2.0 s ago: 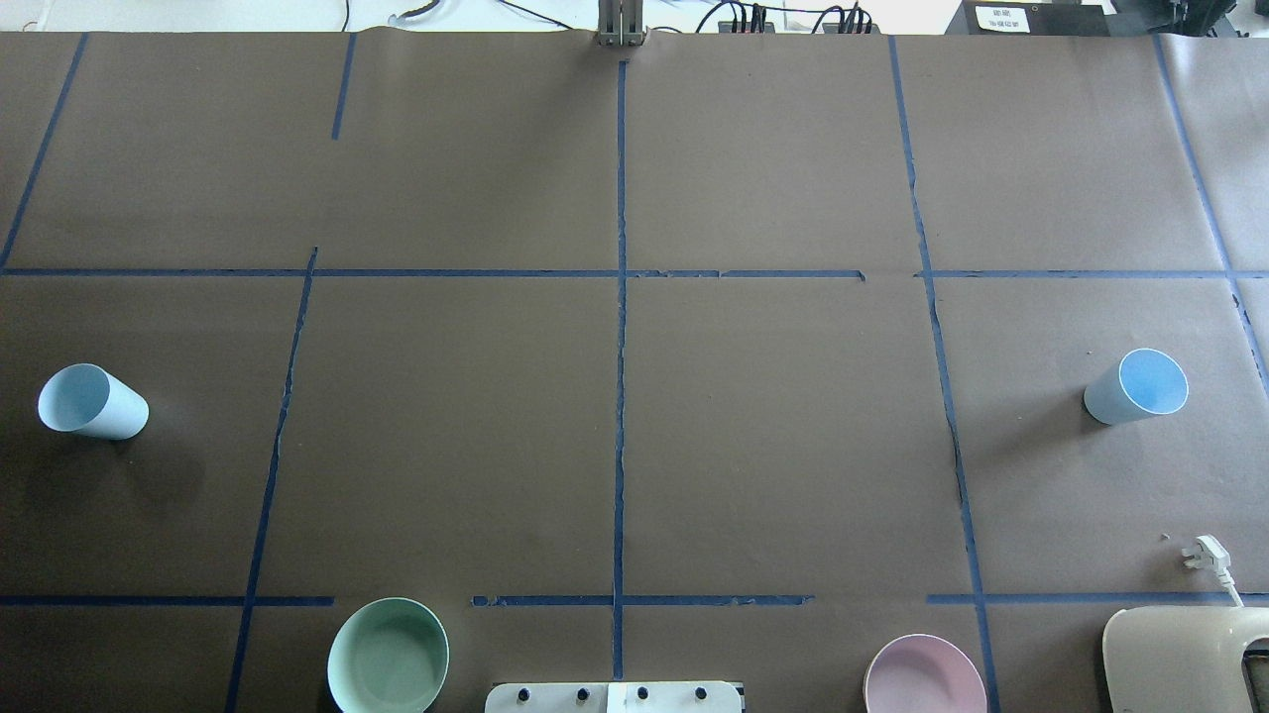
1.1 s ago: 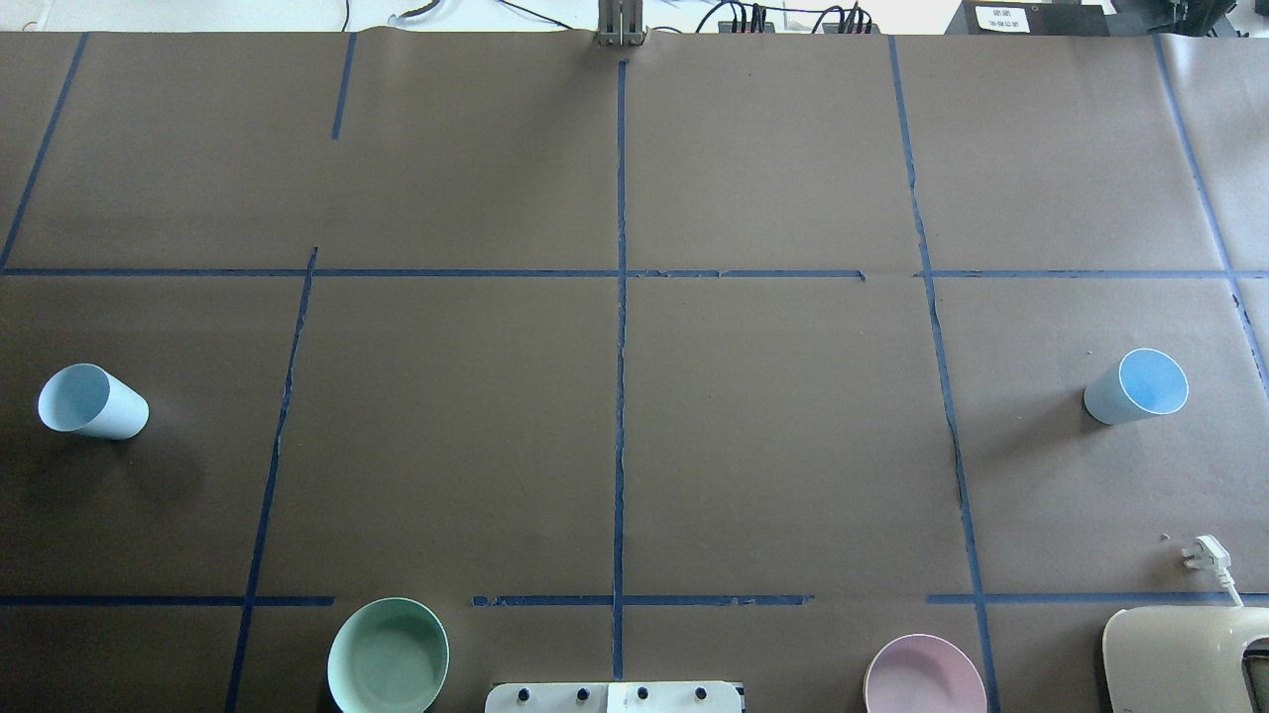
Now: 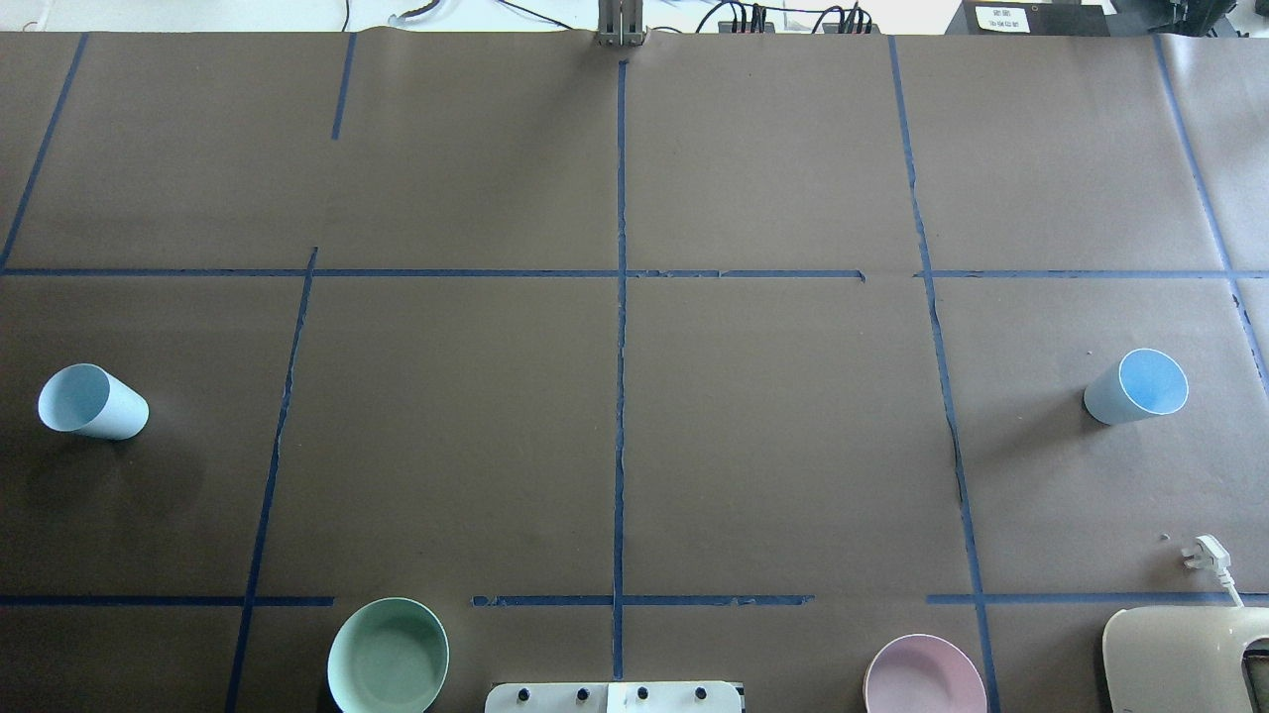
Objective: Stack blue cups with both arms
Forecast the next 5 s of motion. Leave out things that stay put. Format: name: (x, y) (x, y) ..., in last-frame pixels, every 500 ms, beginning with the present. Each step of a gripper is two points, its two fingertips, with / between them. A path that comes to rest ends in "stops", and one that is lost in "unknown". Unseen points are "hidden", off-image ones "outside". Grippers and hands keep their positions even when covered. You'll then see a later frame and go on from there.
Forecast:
pale blue cup: (93, 402) (93, 402) (93, 401) (92, 400) (94, 397) (165, 382) (372, 340) (514, 330) (607, 341) (617, 339) (617, 335)
robot's left gripper: outside outside/(67, 363) (5, 379)/(81, 388) (17, 392)/(82, 400) (58, 395)/(64, 396) (108, 373)/(111, 373) (318, 319)/(320, 319) (536, 325)/(540, 325) (587, 347)/(590, 347) (554, 330)/(604, 328) (385, 291)/(461, 300)

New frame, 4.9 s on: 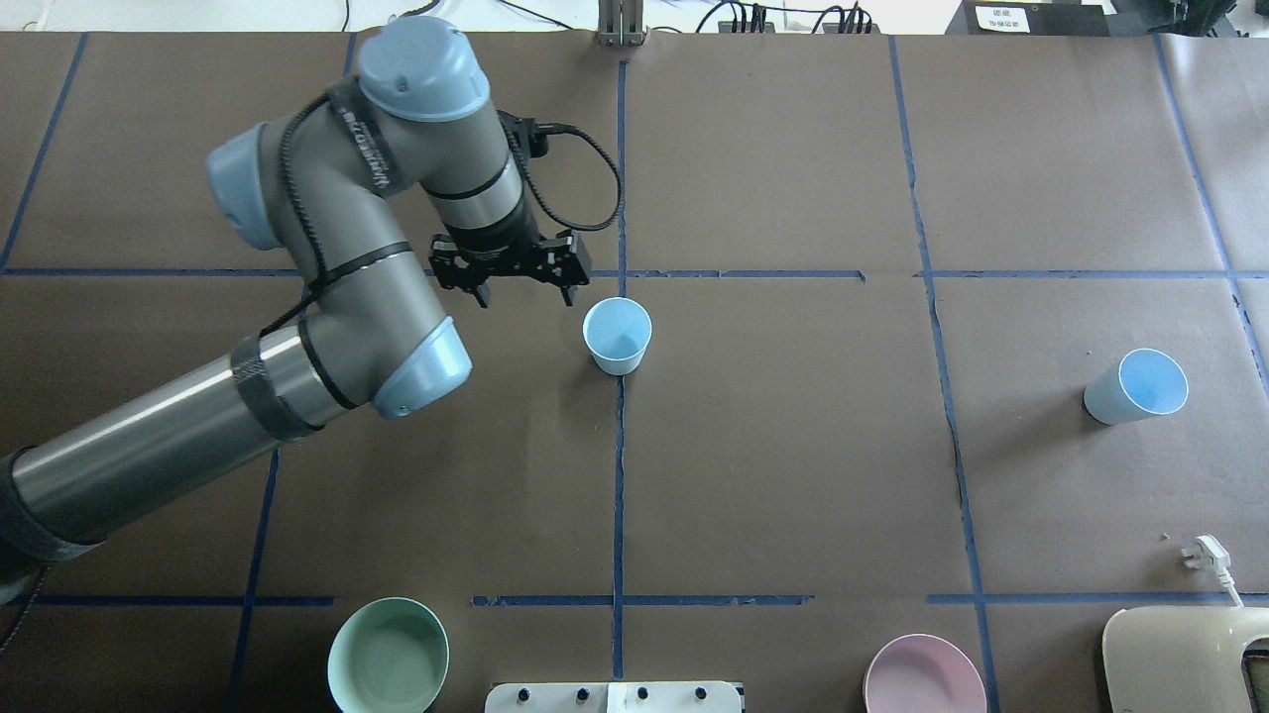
blue cup: (1136, 386) (1136, 386) (1136, 386) (1136, 386) (1136, 386) (1136, 386) (1137, 387) (1138, 390) (1027, 364) (875, 329) (741, 303)
robot's left gripper: (443, 296)/(520, 299) (126, 256)/(197, 283) outside outside stops
robot's right gripper: outside outside outside (1248, 334)/outside (1164, 353)/(1234, 347) (1158, 385)/(1228, 379) (1152, 399)/(1205, 393) (1164, 394)/(1174, 393) (1130, 361)/(1132, 361) (988, 304)/(991, 304) (739, 307)/(742, 308)

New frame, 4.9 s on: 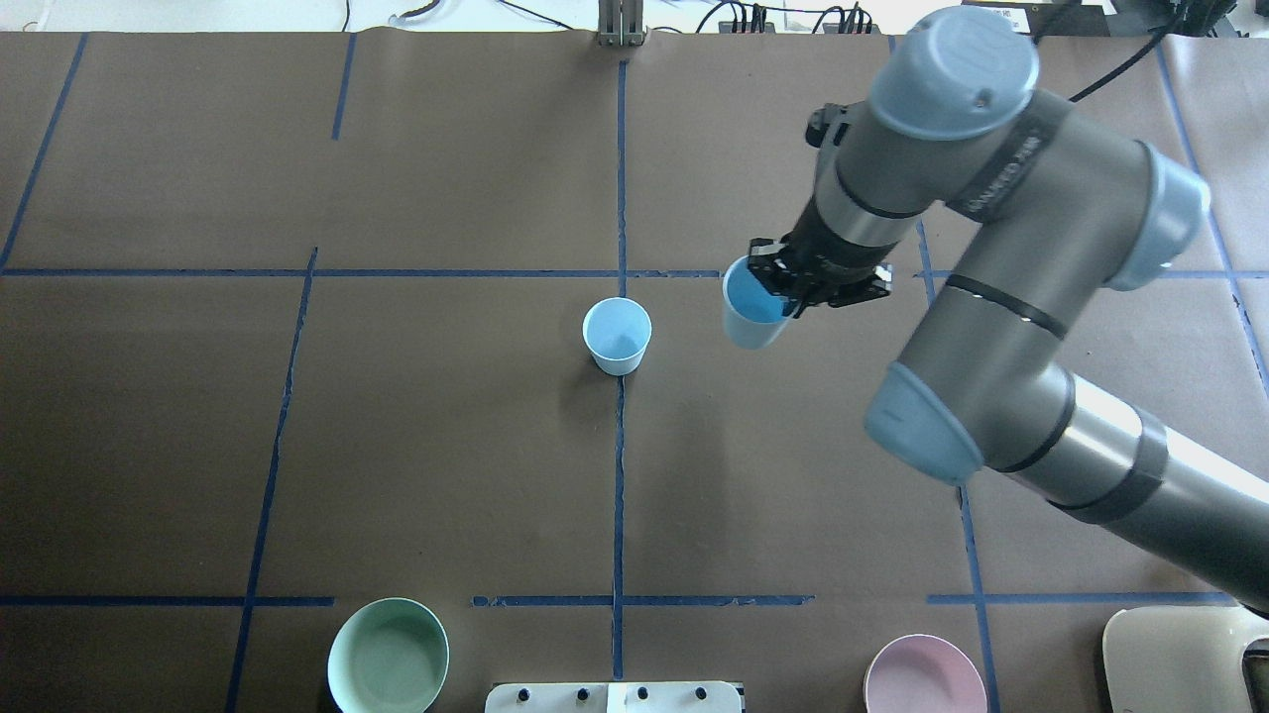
blue cup: (757, 301) (684, 310) (615, 319) (615, 317) (615, 324) stops
robot's right gripper: (792, 307)/(795, 307) (656, 310)/(659, 311) (648, 322)/(651, 323) (647, 320)/(649, 321) (648, 317)/(650, 318) (628, 311)/(673, 324) (647, 286)/(726, 305) (883, 250)/(961, 247) (1217, 281)/outside outside outside

